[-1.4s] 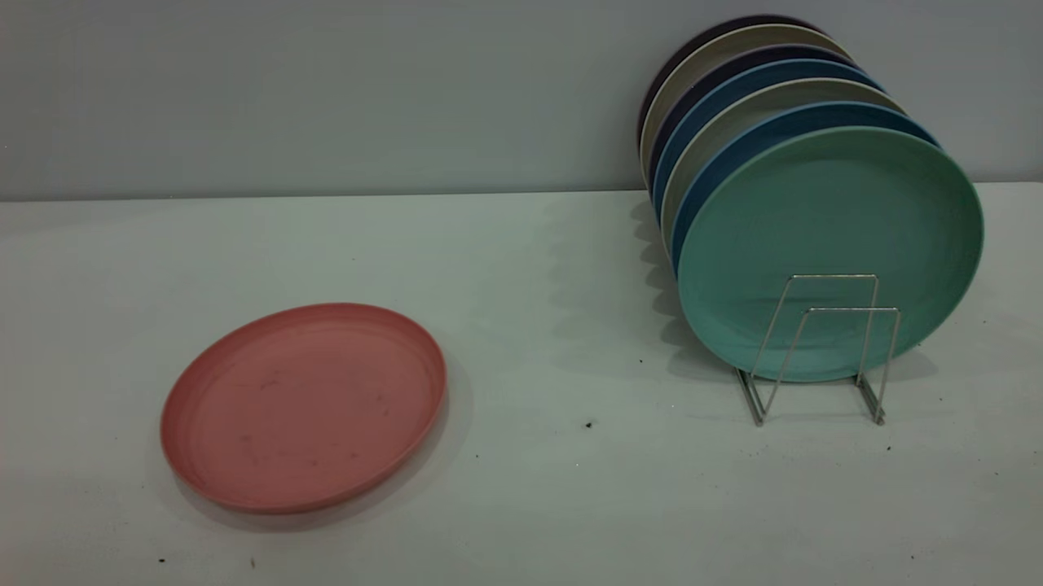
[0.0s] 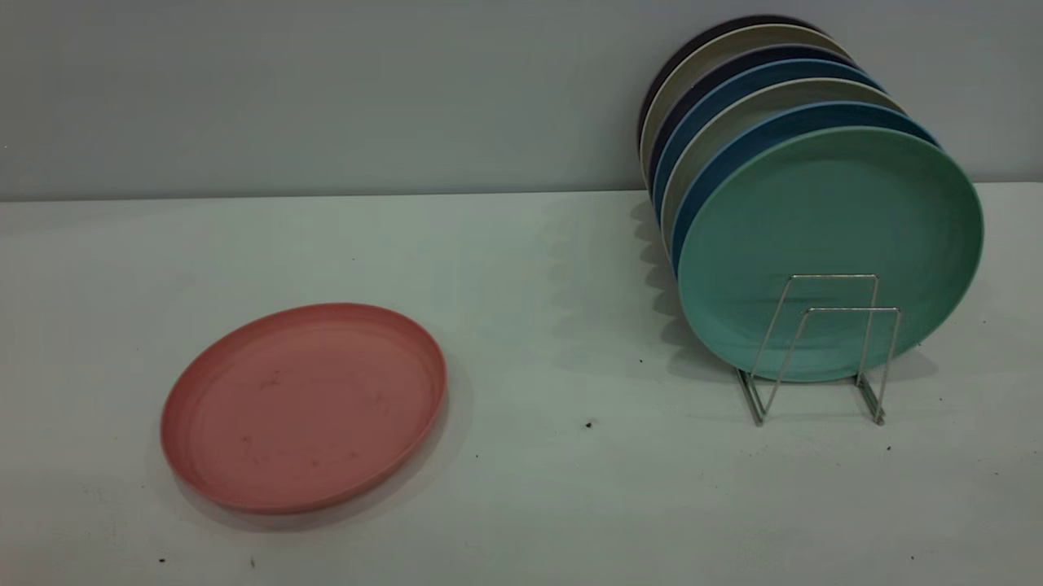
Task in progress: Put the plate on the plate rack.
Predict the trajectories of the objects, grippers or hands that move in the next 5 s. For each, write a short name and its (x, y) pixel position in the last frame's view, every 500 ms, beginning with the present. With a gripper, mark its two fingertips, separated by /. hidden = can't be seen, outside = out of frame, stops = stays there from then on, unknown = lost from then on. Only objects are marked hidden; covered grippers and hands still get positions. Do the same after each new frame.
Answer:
robot's left gripper: outside outside outside (94, 347)/(147, 332) (168, 420)/(216, 400) (164, 396)/(211, 376) (157, 373)/(204, 352) (140, 377)/(188, 359) (95, 404)/(143, 388) (99, 416)/(146, 400) (136, 422)/(181, 406)

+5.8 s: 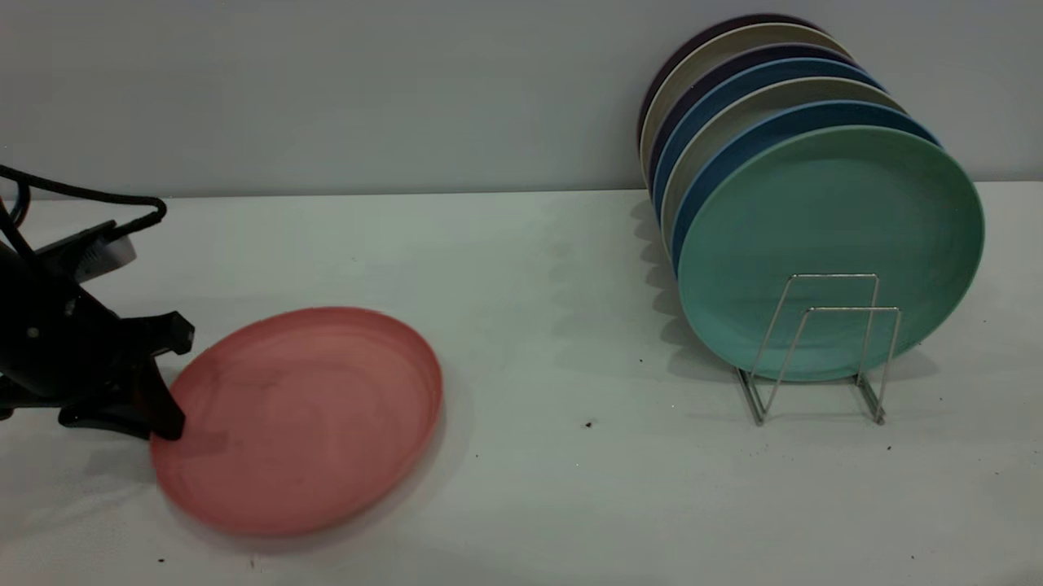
pink plate: (297, 422) (307, 356) (358, 267) (466, 233) (600, 244) (651, 242) (702, 239) (752, 236) (887, 310) (937, 241) (916, 199)
robot's left gripper: (172, 423)/(174, 423) (183, 300)/(184, 299) (254, 247)/(255, 246) (325, 239)/(326, 238) (451, 221)/(452, 220) (514, 216)/(515, 215) (568, 202)/(570, 201) (580, 184)/(583, 183) (434, 180)/(457, 163) (305, 224)/(332, 208) (302, 224)/(330, 208)
robot's right gripper: outside outside (952, 223)/(997, 238) (831, 167)/(868, 191) (790, 207)/(823, 232) (796, 209)/(831, 232) (803, 213)/(839, 235) (809, 225)/(819, 231) (923, 274)/(931, 265) (964, 184)/(959, 164) (930, 61)/(928, 43)

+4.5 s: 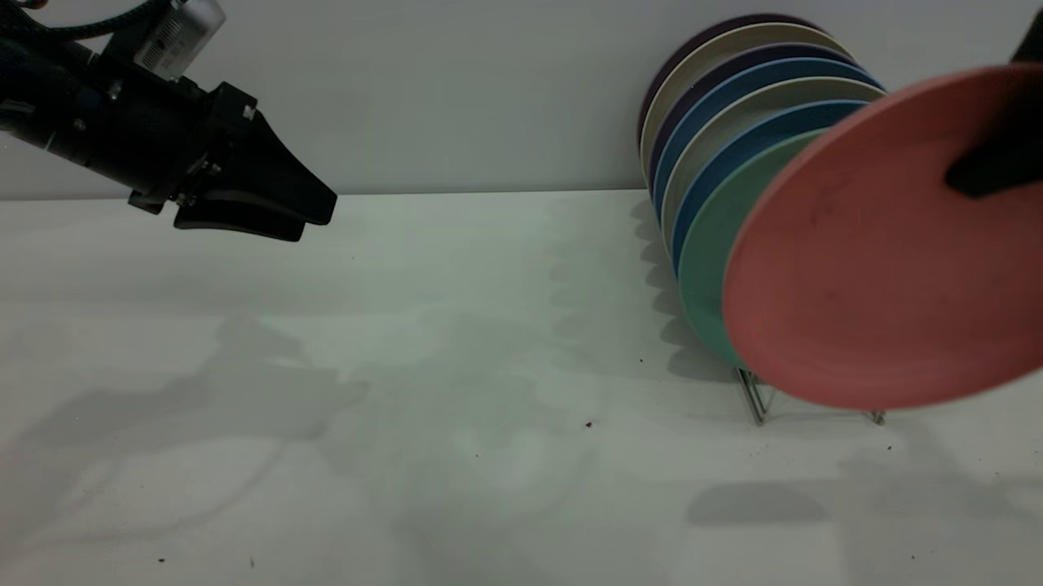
pink plate: (939, 238) (915, 198) (891, 158) (885, 143) (886, 166) (883, 219) (867, 268) (852, 285) stops
robot's left gripper: (304, 224)/(331, 208) (302, 224)/(330, 208) (302, 224)/(330, 208) (301, 228)/(328, 213) (299, 228)/(326, 213) (298, 227)/(326, 212) (295, 227)/(324, 211) (128, 210)/(174, 203) outside outside outside
robot's right gripper: (963, 180)/(958, 160) (929, 61)/(926, 44) (904, 63)/(901, 49) (898, 87)/(896, 73) (899, 116)/(896, 102) (895, 140)/(891, 126) (895, 165)/(888, 137) (927, 87)/(957, 90) outside outside outside

